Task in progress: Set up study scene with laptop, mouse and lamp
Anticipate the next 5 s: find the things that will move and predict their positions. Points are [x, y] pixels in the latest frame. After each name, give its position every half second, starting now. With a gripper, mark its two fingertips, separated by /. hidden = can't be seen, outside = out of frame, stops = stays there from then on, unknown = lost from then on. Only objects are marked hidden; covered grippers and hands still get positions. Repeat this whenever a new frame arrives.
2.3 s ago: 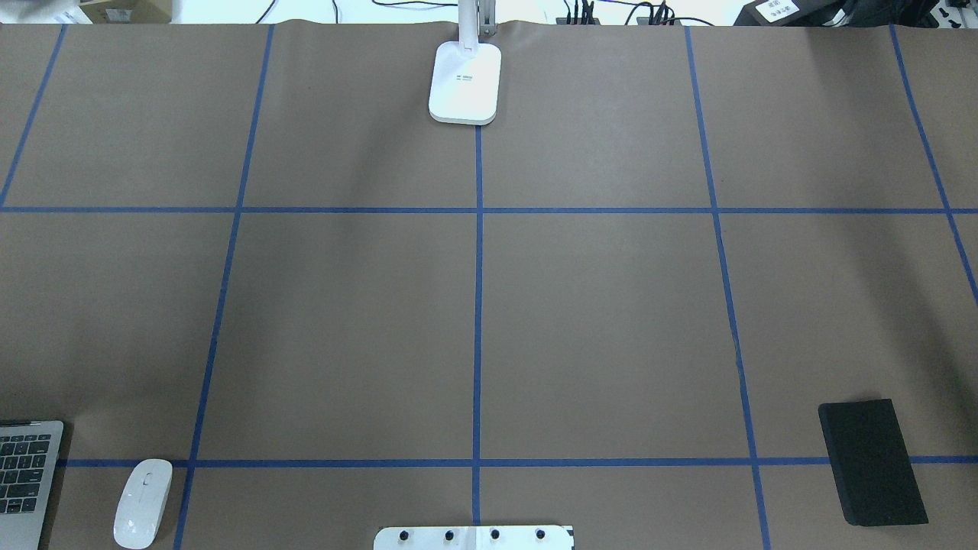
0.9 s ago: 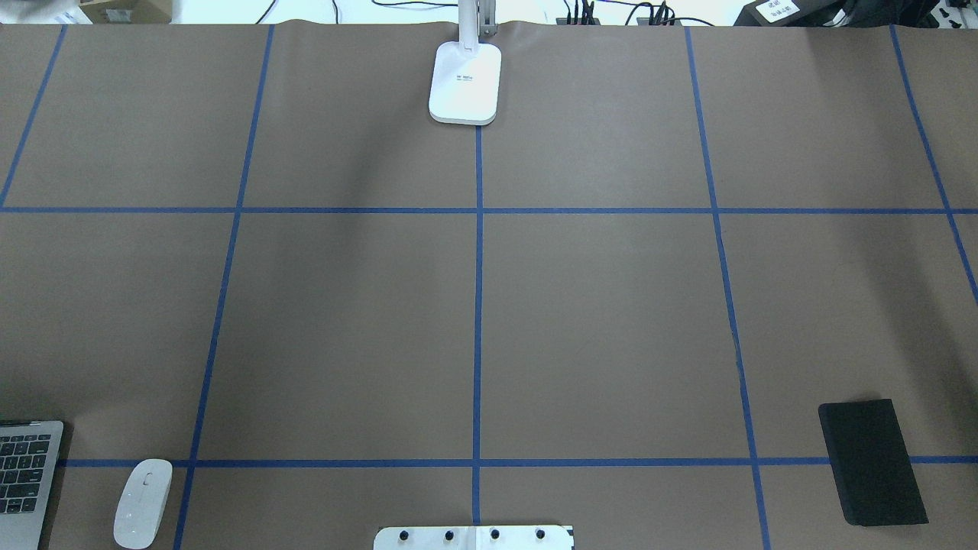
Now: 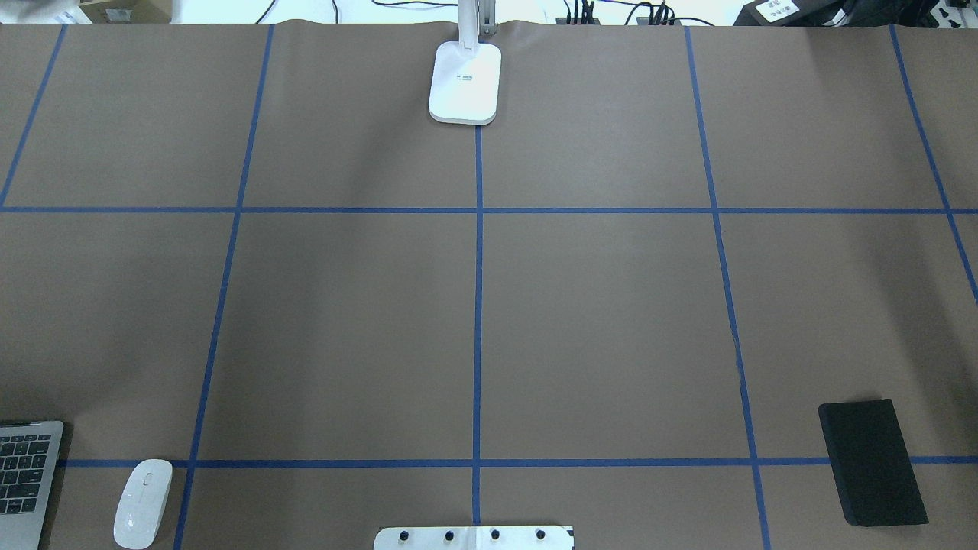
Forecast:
grey laptop: [24, 480] [24, 480] [24, 480] [24, 480] [13, 491] [29, 411] [47, 324] [78, 250] [151, 222] [216, 203] [267, 178]
robot's left gripper: outside outside outside outside outside outside outside outside [43, 95]/[45, 91] [138, 94]/[140, 91] [201, 69]/[203, 66]

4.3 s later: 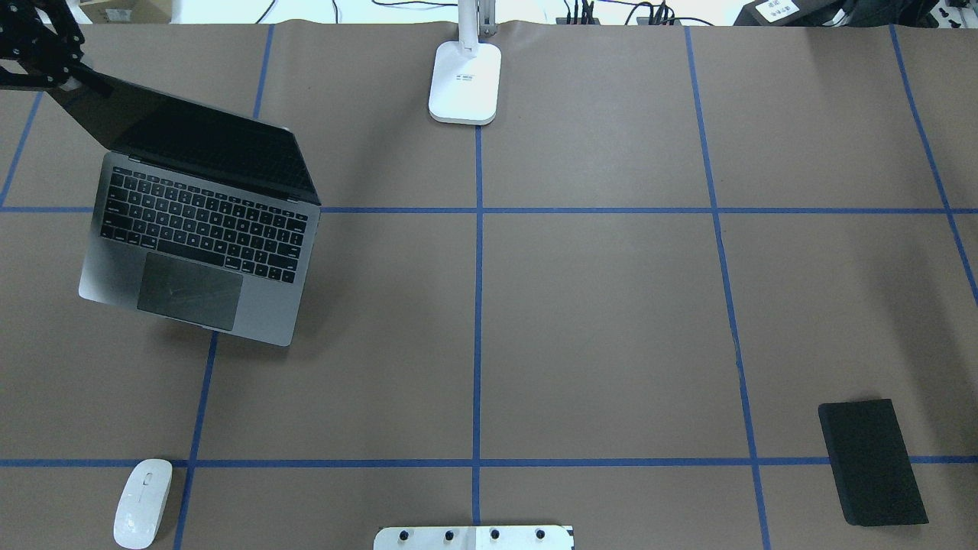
grey laptop: [199, 211] [250, 186] [295, 170] [327, 165] [353, 162] [385, 152] [411, 139] [418, 126] stops
robot's left gripper: [112, 97]/[114, 93] [183, 78]/[185, 74] [246, 64]/[247, 61] [286, 59]/[288, 56] [318, 62]/[319, 59] [354, 67]/[354, 64] [372, 51]/[372, 47] [366, 48]/[367, 39] [279, 94]/[296, 33] [126, 63]/outside [31, 93]/[60, 38]

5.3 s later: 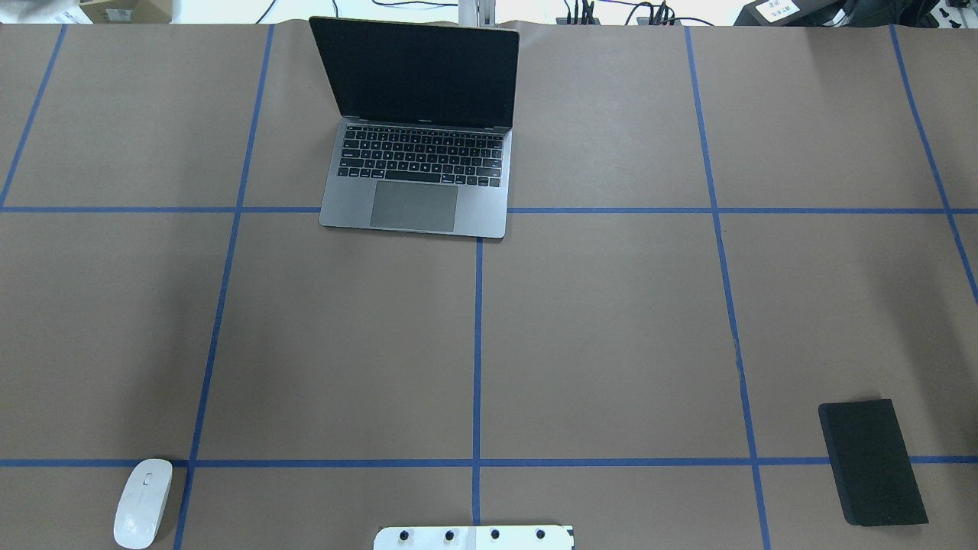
black mouse pad: [873, 463] [873, 463] [873, 463] [873, 463] [873, 463] [873, 463] [873, 463] [871, 462] [864, 458] [846, 424] [789, 294]
robot's right gripper: outside outside outside outside [909, 388]/[960, 396] [879, 439]/[935, 438] [873, 465]/[931, 459] [882, 475]/[922, 470] [900, 473]/[902, 473] [886, 435]/[887, 434] [816, 312]/[817, 312]

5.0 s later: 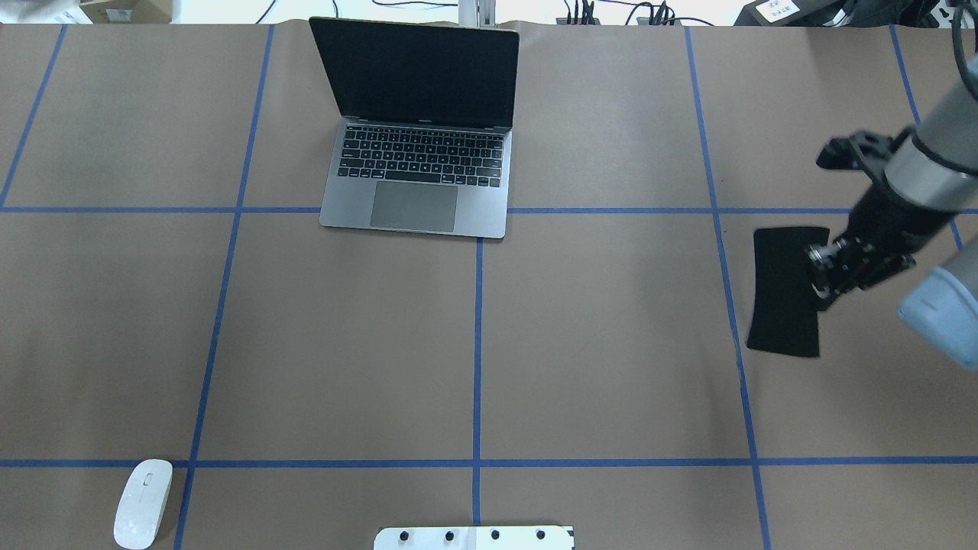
black mouse pad: [787, 290] [714, 221] [648, 200] [607, 178] [588, 202] stops
robot's left gripper: outside outside outside outside outside outside outside outside [8, 334]/[68, 309] [84, 399]/[146, 385] [119, 460]/[182, 457]
robot's right gripper: [814, 309]/[815, 309] [734, 233]/[735, 233] [667, 217]/[668, 217] [619, 194]/[620, 194] [601, 178]/[625, 177] [618, 188]/[675, 187] [684, 223]/[742, 223] [775, 245]/[832, 238] [861, 260]/[917, 246] [949, 258]/outside [959, 258]/outside

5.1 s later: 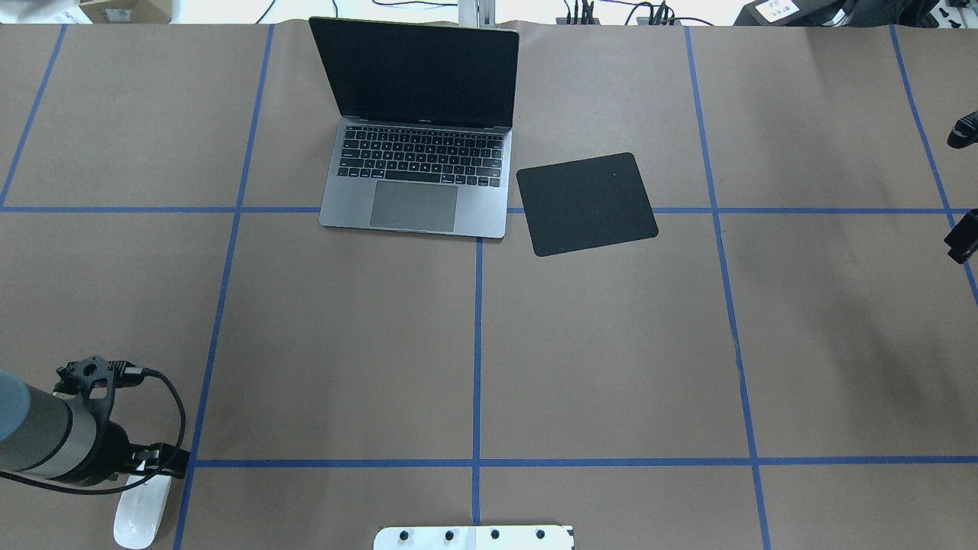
white computer mouse: [142, 503] [140, 503] [131, 504] [148, 496] [289, 396] [412, 311] [500, 260] [518, 237] [535, 213] [547, 197] [547, 196]
robot's left gripper: [120, 471]/[182, 470] [102, 493]/[165, 495] [115, 496]/[156, 498] [133, 489]/[173, 490] [268, 393]/[305, 393] [393, 305]/[431, 303] [481, 257]/[520, 253] [543, 230]/[579, 225] [541, 212]/[576, 207] [533, 199]/[569, 193] [525, 204]/[583, 197]
robot's right gripper: [958, 258]/outside [957, 257]/outside [957, 257]/outside [956, 255]/outside [953, 254]/outside [950, 252]/outside [957, 243]/outside [967, 233]/outside stops

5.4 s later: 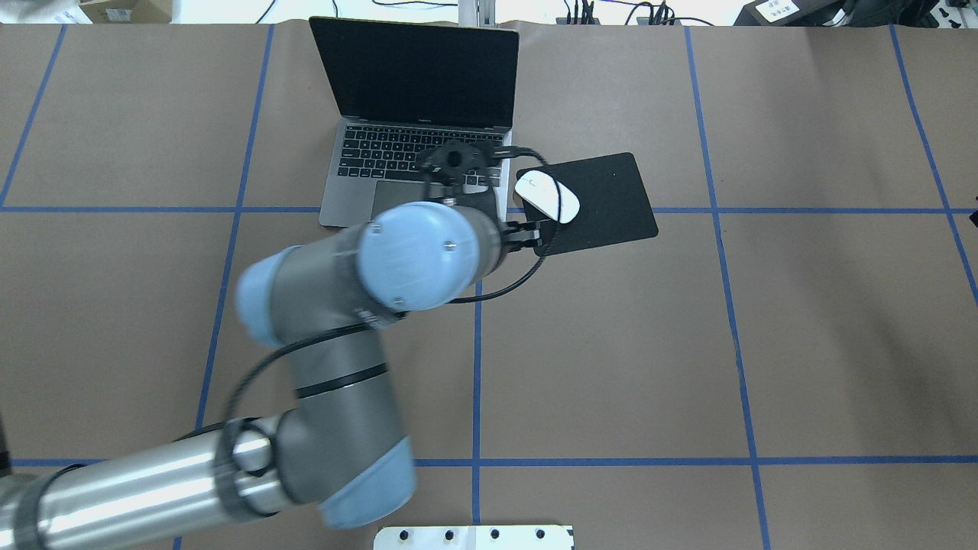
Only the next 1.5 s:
robot's left gripper: [464, 239]/[528, 232] [319, 255]/[392, 251] [108, 196]/[186, 204] outside/[21, 181]
robot's right gripper: [976, 223]/outside outside outside outside

